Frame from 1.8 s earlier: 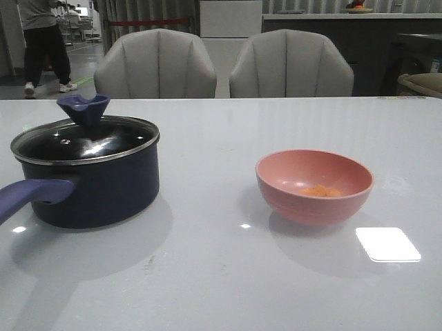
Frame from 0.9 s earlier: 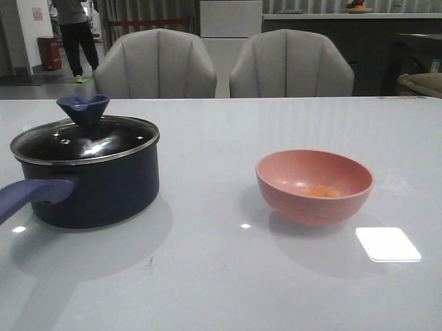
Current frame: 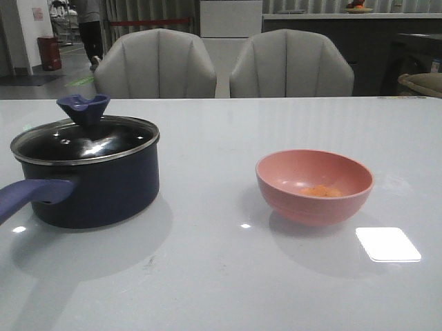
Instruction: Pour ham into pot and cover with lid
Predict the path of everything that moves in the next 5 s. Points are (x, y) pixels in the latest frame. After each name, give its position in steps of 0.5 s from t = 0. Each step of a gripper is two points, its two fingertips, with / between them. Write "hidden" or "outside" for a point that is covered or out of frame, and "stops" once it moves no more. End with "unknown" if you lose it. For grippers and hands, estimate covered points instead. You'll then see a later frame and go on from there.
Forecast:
robot's left gripper: outside outside (32, 41)/(90, 33) (94, 79)/(143, 75) (103, 111)/(150, 110) (113, 110)/(147, 109) (63, 63)/(100, 63) outside outside outside outside

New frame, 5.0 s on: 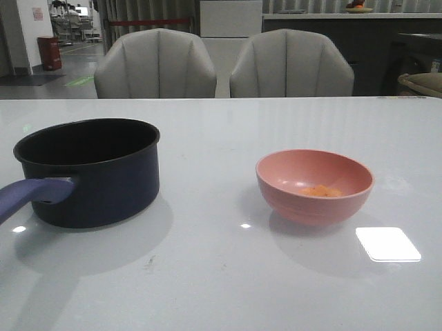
pink bowl: (315, 187) (315, 187) (315, 187) (315, 187) (315, 187) (315, 187) (310, 169) (261, 123) (153, 62) (87, 44) (74, 55)
orange ham slices: (321, 192) (321, 192) (321, 192) (321, 192) (321, 192) (321, 192) (316, 175) (267, 131) (154, 80) (97, 75) (92, 120)
robot's right gripper: outside outside outside outside outside (377, 142)/(421, 144) (346, 177)/(368, 178) (313, 105)/(326, 107) (175, 58)/(187, 58) (125, 25)/(138, 23) (94, 7)/outside

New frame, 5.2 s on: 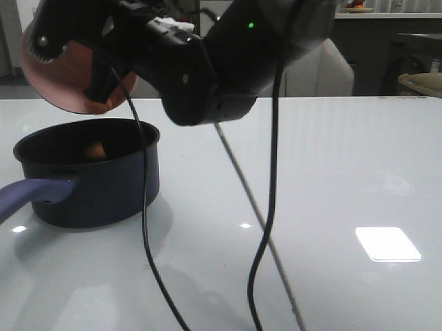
pink bowl: (78, 63) (78, 44) (78, 25) (197, 57) (318, 113) (314, 162) (315, 183) stops
robot's right gripper: (87, 19)/(94, 4) (118, 12)/(131, 6) (127, 3)/(141, 4) (227, 43)/(237, 41) (348, 100)/(361, 100) (342, 165)/(357, 166) (342, 122)/(373, 121) outside outside outside outside

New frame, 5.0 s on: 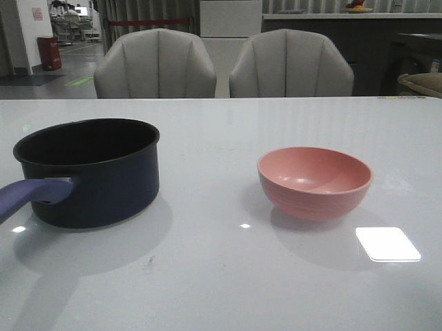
glass lid with blue knob: hidden hidden hidden hidden hidden hidden (19, 86) (74, 102) (80, 126) (84, 134) (84, 134)
robot's left gripper: outside outside outside outside outside outside (20, 68)/(55, 66) (101, 84)/(131, 84) (109, 106)/(138, 106) (113, 112)/(145, 112) (113, 102)/(147, 101)

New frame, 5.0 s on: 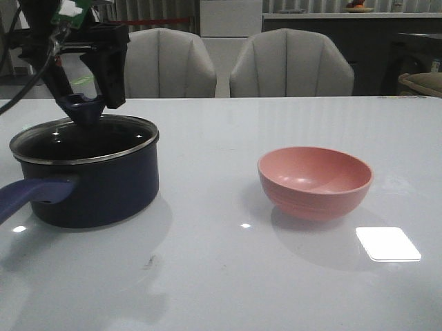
robot's left gripper: (113, 103)/(147, 102) (96, 4)/outside outside outside outside outside outside outside stops

